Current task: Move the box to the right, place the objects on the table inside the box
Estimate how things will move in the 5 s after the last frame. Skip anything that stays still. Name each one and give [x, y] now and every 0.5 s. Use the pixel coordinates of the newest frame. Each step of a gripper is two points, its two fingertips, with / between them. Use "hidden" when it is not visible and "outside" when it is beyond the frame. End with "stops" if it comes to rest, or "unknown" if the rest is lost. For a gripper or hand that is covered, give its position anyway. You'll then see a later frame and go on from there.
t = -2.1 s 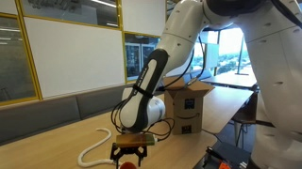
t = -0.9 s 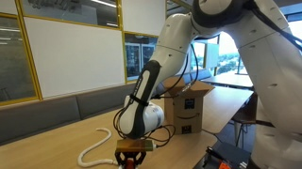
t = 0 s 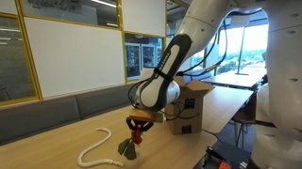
red plush radish with green leaves: [131, 145] [138, 106] [151, 86] [164, 70] [172, 79] [176, 87] hidden hidden hidden hidden hidden
gripper: [139, 136]/[135, 136] [145, 99]/[141, 98] [154, 73]/[151, 73] [169, 66]/[167, 65] [178, 76]/[176, 75] [182, 84]/[176, 83] [181, 85]/[170, 82] [172, 80]/[161, 77] [158, 84]/[145, 82] [146, 102]/[132, 100] [137, 117]/[122, 117]

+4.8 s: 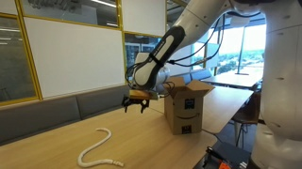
white rope: [98, 150] [98, 150] [98, 150] [98, 150] [98, 150] [98, 150] [98, 150] [99, 149] [100, 149] [102, 146] [110, 131]
gripper: [141, 112]/[126, 112] [131, 123]/[116, 123] [127, 133]/[112, 133] [117, 137]/[103, 138] [112, 139]/[97, 141] [112, 136]/[98, 137] [117, 132]/[104, 133] [120, 132]/[110, 133] [116, 132]/[113, 132] [117, 129]/[115, 129] [117, 105]/[116, 105]

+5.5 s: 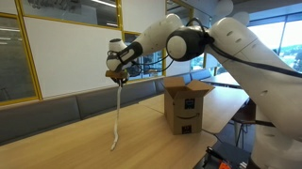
white rope: [117, 116] [128, 100] [140, 84] [158, 69] [175, 63] [173, 87] [174, 92] [174, 98] [174, 105] [173, 109] [172, 111]
gripper: [122, 86]/[121, 86] [132, 74]/[130, 73] [145, 53]/[143, 52] [165, 30]/[164, 29] [182, 23]/[180, 22] [176, 49]/[175, 49] [181, 54]/[180, 54] [184, 64]/[182, 64] [182, 75]/[181, 75] [180, 82]/[179, 82] [181, 98]/[180, 97]

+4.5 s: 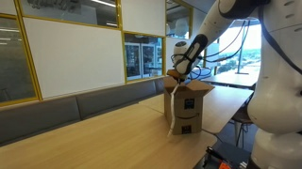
gripper: [180, 83]/[179, 83] [181, 99]/[180, 98] [184, 106]/[179, 104] [182, 95]/[172, 92] [178, 81]/[167, 78] [169, 76]/[156, 74] [162, 91]/[147, 88] [171, 102]/[156, 101] [179, 110]/[164, 109] [180, 111]/[166, 111] [177, 111]/[169, 111]

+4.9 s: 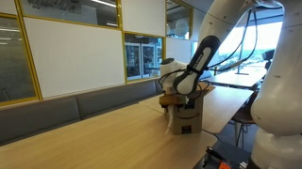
white rope: [171, 113] [171, 113] [169, 110] [166, 99] [171, 81] [176, 81] [180, 85] [185, 88] hidden hidden hidden
gripper: [178, 111]/[168, 111] [173, 112]/[170, 112] [168, 110]/[167, 110] [162, 96]/[162, 96] [169, 70]/[168, 70] [178, 58]/[177, 58] [180, 69]/[179, 68] [182, 82]/[182, 81] [186, 87]/[179, 85] [184, 86]/[172, 83] [180, 77]/[167, 75]

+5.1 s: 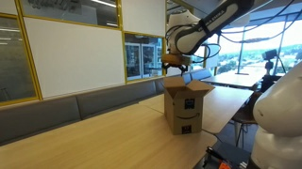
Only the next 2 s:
gripper: [181, 75]/[167, 73] [190, 76]/[174, 75] [207, 81]/[192, 82] [219, 82]/[205, 84] [219, 82]/[205, 84]

